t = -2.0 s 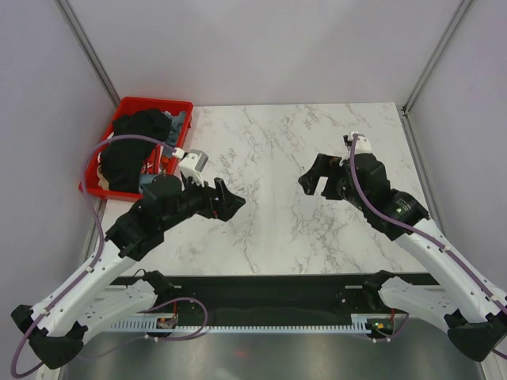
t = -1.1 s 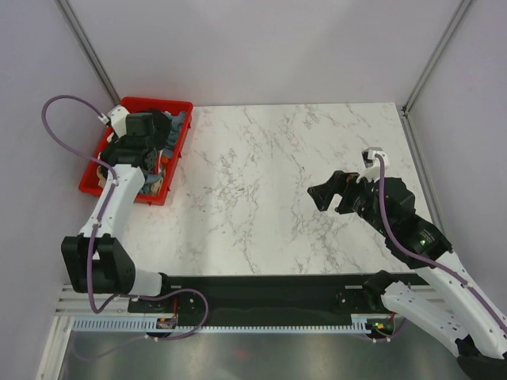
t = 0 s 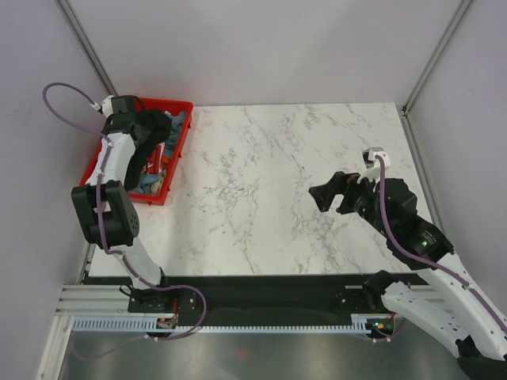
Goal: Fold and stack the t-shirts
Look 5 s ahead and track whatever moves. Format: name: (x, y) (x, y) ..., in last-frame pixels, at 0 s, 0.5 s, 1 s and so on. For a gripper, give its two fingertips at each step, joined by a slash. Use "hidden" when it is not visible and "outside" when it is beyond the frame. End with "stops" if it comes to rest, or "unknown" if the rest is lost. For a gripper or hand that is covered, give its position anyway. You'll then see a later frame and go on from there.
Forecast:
black t-shirt: (139, 142) (207, 110) (282, 187) (284, 188) (284, 188) (283, 185) (282, 167) (293, 176) (288, 197) stops
robot's left gripper: (139, 139)/(139, 139) (220, 78)/(220, 78) (247, 210)/(262, 212) (237, 195)/(252, 192) (258, 198)/(270, 194) (274, 209)/(274, 209) (259, 134)/(259, 134) (246, 240)/(246, 240) (234, 249)/(243, 248) (229, 253)/(240, 251) (227, 253)/(239, 251)
robot's right gripper: (310, 189)/(334, 185) (315, 181)/(341, 183) (318, 181)/(344, 188) (309, 190)/(323, 191) (296, 185)/(311, 184) (310, 190)/(310, 190) (327, 122)/(327, 122) (331, 219)/(337, 223) (336, 175)/(345, 180) (331, 179)/(339, 183) (346, 185)/(346, 185)

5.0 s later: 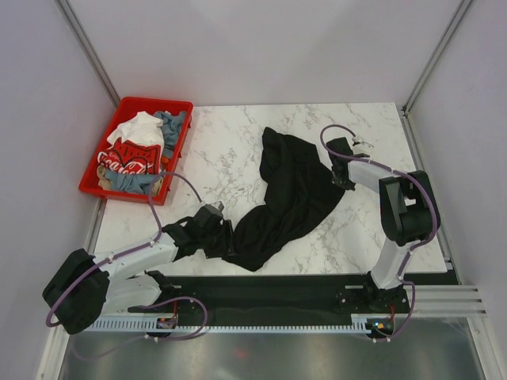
black t-shirt: (291, 197) (292, 197) (292, 197) (292, 197) (292, 197) (299, 169) (312, 136) (315, 186) (287, 173) (272, 123) (293, 184)
robot's left gripper: (227, 253)/(239, 251) (225, 252)/(238, 250) (222, 248)/(235, 247) (218, 256)/(228, 255) (222, 257)/(222, 257) (232, 152)/(232, 152) (208, 111)/(208, 111) (208, 119)/(208, 119) (210, 88)/(210, 88) (166, 78)/(166, 78) (114, 117)/(114, 117)
robot's right gripper: (348, 186)/(348, 186) (354, 192)/(354, 192) (355, 192)/(355, 192) (357, 192)/(357, 192) (356, 192)/(356, 192) (362, 129)/(362, 129) (424, 95)/(424, 95) (429, 108)/(429, 108) (372, 88)/(372, 88) (435, 74)/(435, 74) (491, 110)/(491, 110)

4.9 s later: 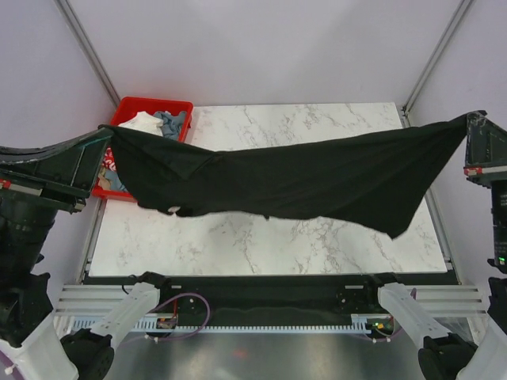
black t-shirt: (292, 173) (298, 217) (282, 219) (280, 202) (279, 188) (279, 188) (280, 194) (280, 198) stops
robot's left gripper: (110, 122)/(110, 122) (191, 85)/(191, 85) (235, 120)/(235, 120) (236, 105)/(236, 105) (223, 113)/(223, 113) (221, 112)/(221, 112) (220, 138)/(220, 138) (219, 158)/(219, 158) (224, 185)/(224, 185) (220, 183)/(220, 183) (222, 196)/(222, 196)
robot's right gripper: (477, 109)/(477, 109) (413, 108)/(413, 108) (352, 143)/(352, 143) (352, 125)/(352, 125) (355, 125)/(355, 125) (355, 127)/(355, 127) (357, 135)/(357, 135) (357, 152)/(357, 152) (357, 160)/(357, 160) (365, 152)/(365, 152) (364, 160)/(364, 160)

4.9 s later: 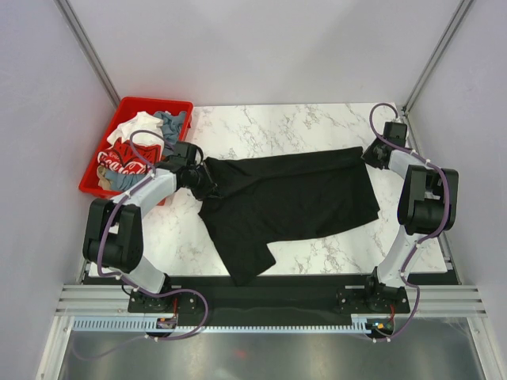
robot's left gripper: (222, 196)/(222, 196) (223, 206)/(224, 205) (211, 178)/(218, 173) (220, 171)/(224, 168) (214, 176)/(219, 171) (212, 177)/(218, 172) (212, 177)/(218, 172) (213, 178)/(218, 173) (213, 178)/(218, 173) (212, 178)/(218, 173) (209, 180)/(217, 174)
robot's right gripper: (364, 160)/(364, 160) (364, 165)/(364, 165) (355, 159)/(358, 161) (279, 175)/(280, 175) (256, 188)/(257, 188) (253, 192)/(255, 192) (253, 193)/(255, 193) (250, 190)/(253, 189) (253, 188)/(253, 188) (256, 185)/(256, 185) (259, 194)/(259, 194)

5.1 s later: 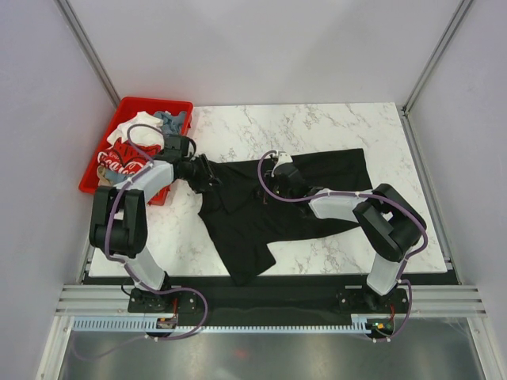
robot's left gripper: (215, 190)/(222, 184) (222, 211)/(229, 207) (225, 210)/(230, 208) (234, 204)/(234, 204) (240, 211)/(240, 211) (242, 214)/(242, 214) (240, 214)/(240, 214) (238, 218)/(243, 215) (209, 181)/(216, 176) (207, 179)/(214, 175) (207, 169)/(209, 168)
robot's right gripper: (259, 194)/(259, 194) (258, 195)/(258, 195) (258, 197)/(258, 197) (259, 195)/(259, 195) (265, 196)/(265, 196) (269, 197)/(269, 197) (274, 201)/(274, 201) (278, 202)/(284, 202) (310, 163)/(316, 166) (335, 155)/(342, 158) (356, 158)/(361, 161)

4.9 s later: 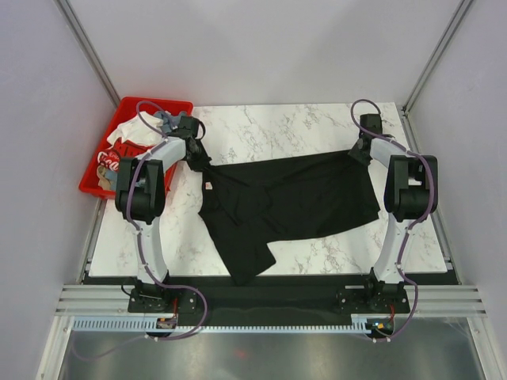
black t-shirt: (282, 204) (282, 203) (282, 203) (281, 202) (279, 200) (278, 199) (279, 199) (282, 197) (283, 195) stops
robot's left gripper: (207, 170)/(209, 169) (202, 166)/(209, 163) (213, 159)/(221, 155) (213, 177)/(222, 174) (213, 172)/(222, 168) (213, 167)/(223, 163) (215, 170)/(225, 166) (218, 162)/(228, 158) (218, 158)/(229, 154) (222, 165)/(228, 162) (222, 167)/(223, 166)
robot's right gripper: (355, 158)/(360, 161) (357, 158)/(363, 162) (362, 155)/(368, 159) (369, 167)/(371, 169) (379, 179)/(379, 179) (369, 170)/(373, 173) (366, 170)/(370, 173) (376, 174)/(376, 174) (369, 161)/(374, 165) (307, 141)/(312, 142) (299, 149)/(303, 149)

